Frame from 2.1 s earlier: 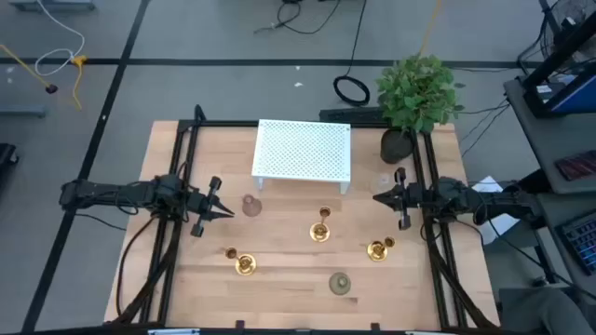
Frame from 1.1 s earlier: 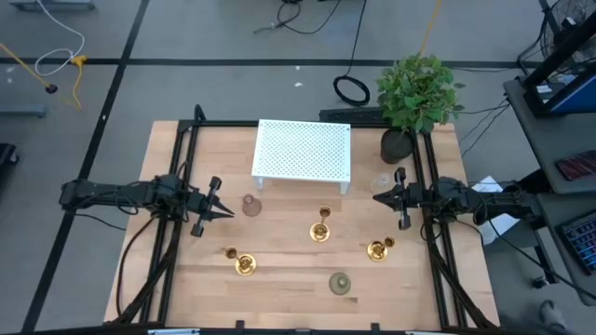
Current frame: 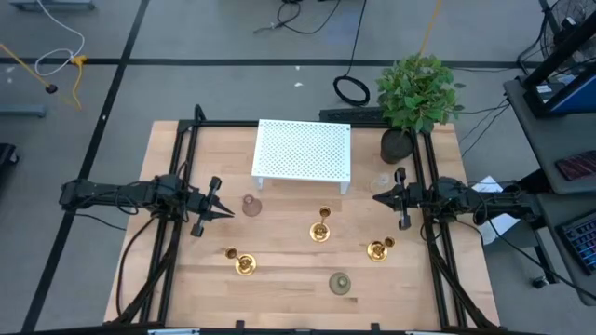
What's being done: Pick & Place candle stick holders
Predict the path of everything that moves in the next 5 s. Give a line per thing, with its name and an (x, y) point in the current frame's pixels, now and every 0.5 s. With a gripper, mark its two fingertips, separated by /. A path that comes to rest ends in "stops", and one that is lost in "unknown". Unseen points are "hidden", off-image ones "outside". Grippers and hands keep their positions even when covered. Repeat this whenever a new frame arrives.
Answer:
robot's left gripper: (235, 215)/(234, 217) (235, 215)/(234, 217) (235, 215)/(234, 217) (235, 215)/(234, 217) (236, 209)/(235, 212) (236, 197)/(236, 199) (234, 193)/(233, 195) (234, 184)/(233, 196) (242, 182)/(241, 194) stops
robot's right gripper: (373, 198)/(373, 198) (373, 198)/(373, 198) (373, 198)/(373, 198) (373, 198)/(373, 198) (374, 196)/(374, 196) (376, 193)/(376, 188) (367, 202)/(365, 192) (347, 208)/(345, 197) (328, 216)/(326, 206) (317, 224)/(314, 213) (315, 208)/(314, 207)

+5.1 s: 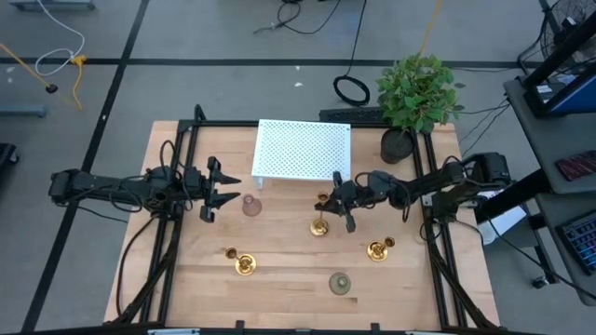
tall gold candlestick holder: (320, 216) (328, 184) (335, 153) (343, 121) stops
robot's left gripper: (242, 182)/(240, 194) (242, 179)/(241, 191) (242, 178)/(241, 190) (242, 178)/(241, 189) (242, 178)/(241, 190) (242, 178)/(241, 190) (243, 179)/(242, 191) (245, 194)/(242, 206) (244, 211)/(240, 222) (236, 236)/(228, 247) (242, 251)/(234, 261)
robot's right gripper: (315, 207)/(315, 206) (322, 191)/(322, 190) (327, 125)/(327, 125) (341, 107)/(341, 107) (339, 108)/(340, 107) (339, 107)/(340, 106) (333, 112)/(339, 107) (336, 120)/(344, 113) (337, 138)/(345, 128) (333, 157)/(340, 147) (332, 163)/(338, 153)

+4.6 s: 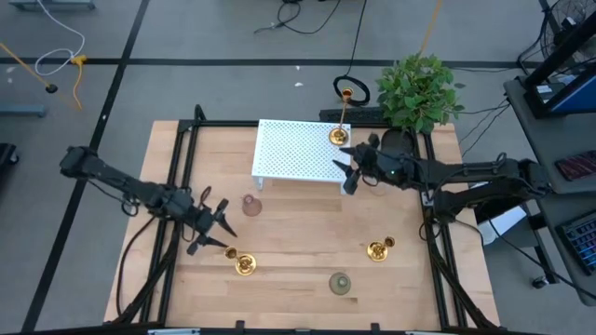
medium gold candlestick holder: (241, 262) (241, 262) (241, 262) (246, 261) (264, 241) (283, 185) (289, 144) (303, 123) stops
robot's left gripper: (237, 238)/(230, 249) (243, 253)/(236, 264) (247, 258)/(242, 267) (247, 264)/(246, 265) (270, 240)/(270, 241) (289, 183)/(289, 185) (290, 140)/(290, 141) (310, 118)/(310, 119) stops

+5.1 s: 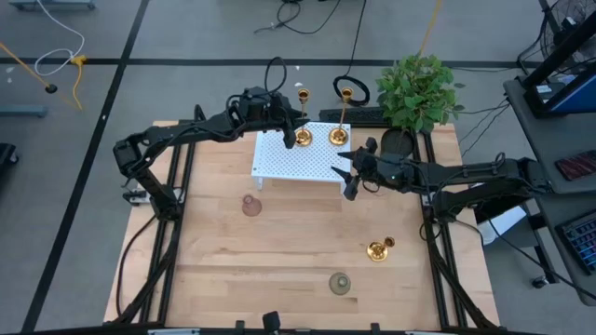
short gold candlestick holder: (381, 248) (381, 248) (381, 248) (381, 248) (381, 248) (381, 248) (381, 248) (376, 252) (364, 238) (345, 214) (321, 215)
robot's left gripper: (305, 115)/(308, 121) (303, 116)/(306, 122) (298, 119)/(300, 125) (286, 121)/(289, 128) (283, 129)/(285, 136) (284, 132)/(286, 139) (284, 132)/(286, 139) (284, 132)/(286, 139) (264, 143)/(265, 151) (254, 159)/(255, 168) (271, 187)/(270, 195)
robot's right gripper: (331, 167)/(337, 155) (337, 187)/(341, 172) (353, 205)/(355, 189) (377, 241)/(371, 225) (383, 253)/(377, 238) (384, 257)/(377, 243) (383, 254)/(380, 245) (378, 253)/(377, 251) (364, 237)/(364, 236) (346, 211)/(346, 210) (321, 211)/(321, 210)

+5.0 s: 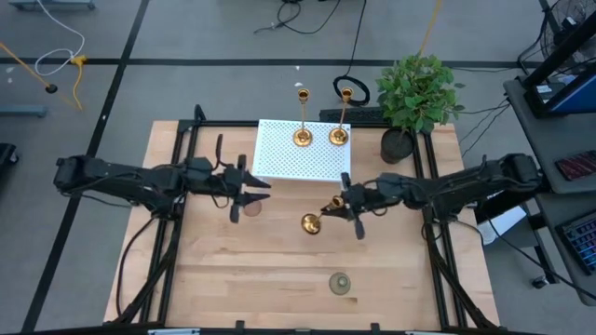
short gold candlestick holder: (321, 215) (306, 206) (304, 204) (305, 204) (305, 203) (305, 203) (295, 197) (281, 164) (275, 133) (275, 125) (274, 125)
robot's left gripper: (271, 187)/(270, 195) (285, 188)/(284, 197) (305, 195)/(304, 207) (309, 199)/(308, 208) (309, 202)/(309, 203) (309, 201)/(309, 202) (301, 200)/(301, 200) (283, 162)/(283, 162) (278, 128)/(278, 129) (277, 122)/(278, 122) (276, 126)/(277, 127)
robot's right gripper: (321, 211)/(321, 210) (304, 202)/(304, 201) (303, 199)/(303, 198) (304, 199)/(304, 199) (304, 200)/(304, 198) (305, 202)/(304, 194) (320, 205)/(318, 192) (322, 214)/(319, 201) stops

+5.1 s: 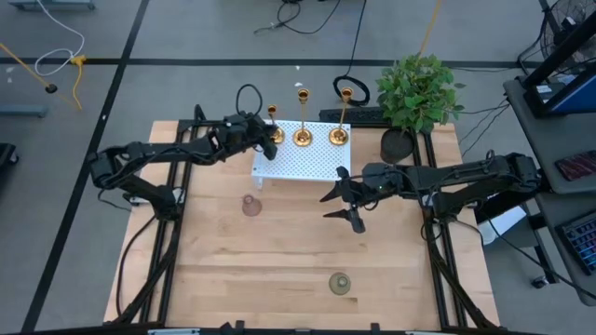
robot's left gripper: (275, 126)/(277, 128) (273, 128)/(275, 130) (273, 127)/(276, 131) (269, 129)/(275, 138) (254, 148)/(260, 159) (245, 171)/(248, 182) (248, 194)/(248, 203) (248, 202)/(248, 210) (247, 202)/(247, 210) (243, 193)/(246, 206) (245, 196)/(249, 209)

